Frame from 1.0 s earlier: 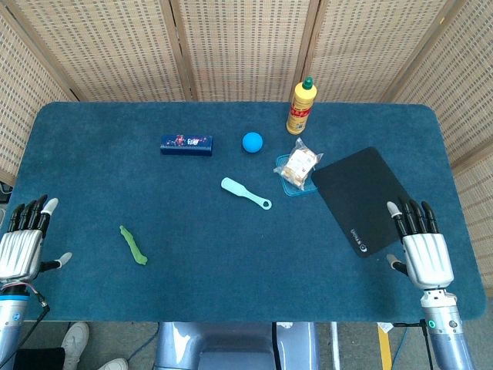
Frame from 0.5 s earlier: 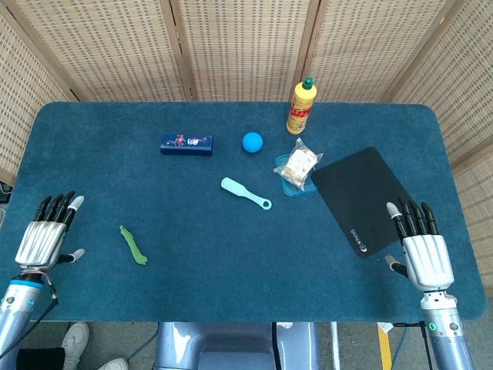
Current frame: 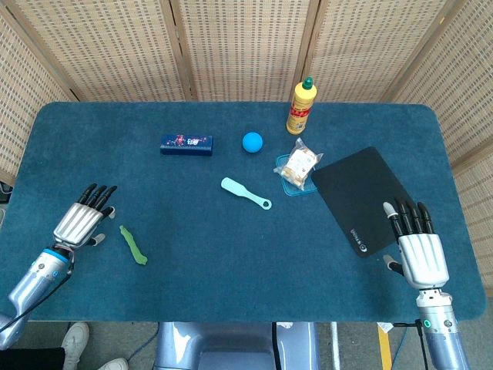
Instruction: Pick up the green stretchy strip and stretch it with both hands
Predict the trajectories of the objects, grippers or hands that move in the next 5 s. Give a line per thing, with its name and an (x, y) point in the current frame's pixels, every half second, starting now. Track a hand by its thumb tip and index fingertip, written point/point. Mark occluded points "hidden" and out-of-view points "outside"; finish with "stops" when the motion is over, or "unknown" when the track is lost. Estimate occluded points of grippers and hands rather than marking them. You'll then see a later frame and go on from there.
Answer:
green stretchy strip: (133, 246) (133, 246) (133, 246) (134, 246) (136, 245) (136, 241) (148, 232) (190, 226) (236, 227) (272, 232) (277, 238)
left robot hand: (103, 236)/(113, 214) (120, 240)/(132, 225) (125, 237)/(132, 229) (126, 236)/(132, 230) (128, 235)/(132, 230) (128, 232)/(131, 227) (138, 226)/(140, 220) (183, 226)/(185, 219) (229, 225)/(230, 218) (263, 230)/(264, 224) (267, 234)/(269, 227)
right robot hand: (385, 256)/(385, 203) (384, 255)/(386, 203) (384, 256)/(386, 203) (384, 257)/(385, 203) (384, 257)/(385, 203) (383, 257)/(384, 204) (379, 258)/(379, 206) (361, 254)/(353, 213) (334, 247)/(319, 217) (301, 247)/(280, 227) (285, 246)/(268, 231)

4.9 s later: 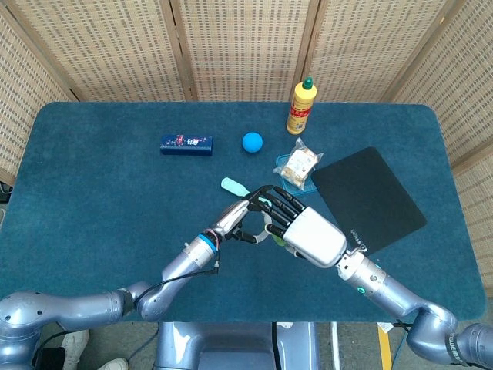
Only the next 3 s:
green stretchy strip: (277, 238) (278, 239) (279, 241) (278, 239) (277, 234) (274, 226) (266, 218)
left robot hand: (267, 234)/(269, 227) (267, 235)/(269, 229) (268, 237)/(271, 231) (268, 237)/(269, 231) (263, 234)/(263, 229) (248, 227)/(248, 223) (222, 218)/(222, 214)
right robot hand: (286, 246)/(268, 230) (282, 245)/(269, 232) (280, 243)/(271, 235) (280, 243)/(274, 236) (285, 238)/(280, 233) (293, 230)/(289, 225) (304, 222)/(300, 217)

